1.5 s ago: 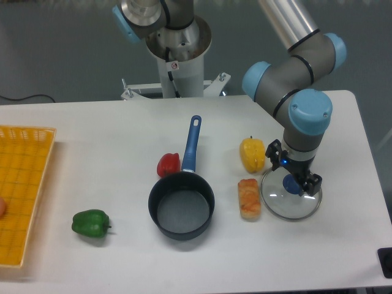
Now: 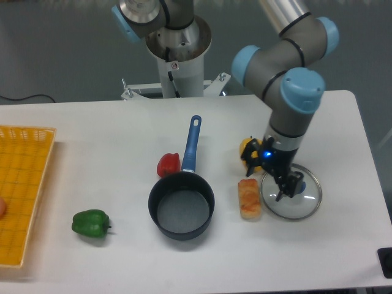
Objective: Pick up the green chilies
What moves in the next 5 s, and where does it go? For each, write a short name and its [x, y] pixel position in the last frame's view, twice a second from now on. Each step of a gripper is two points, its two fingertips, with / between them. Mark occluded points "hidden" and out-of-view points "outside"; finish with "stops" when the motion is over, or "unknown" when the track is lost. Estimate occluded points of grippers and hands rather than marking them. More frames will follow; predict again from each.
gripper: [282, 196]/[254, 173] [230, 208]/[197, 193] [153, 216]/[129, 192] [90, 218]/[85, 187] [86, 224]/[85, 193] [89, 231]/[86, 200] [89, 238]/[87, 207] [93, 238]/[90, 207] [95, 238]/[91, 207] [95, 231]/[92, 214] [99, 227]/[94, 211]

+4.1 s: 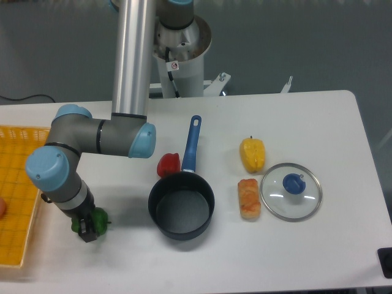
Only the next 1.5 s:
green bell pepper: [90, 222] [90, 219] [91, 216] [91, 213]
gripper: [95, 237]/[91, 208] [95, 230]/[91, 214] [100, 226]/[94, 210] [102, 221]/[94, 205]

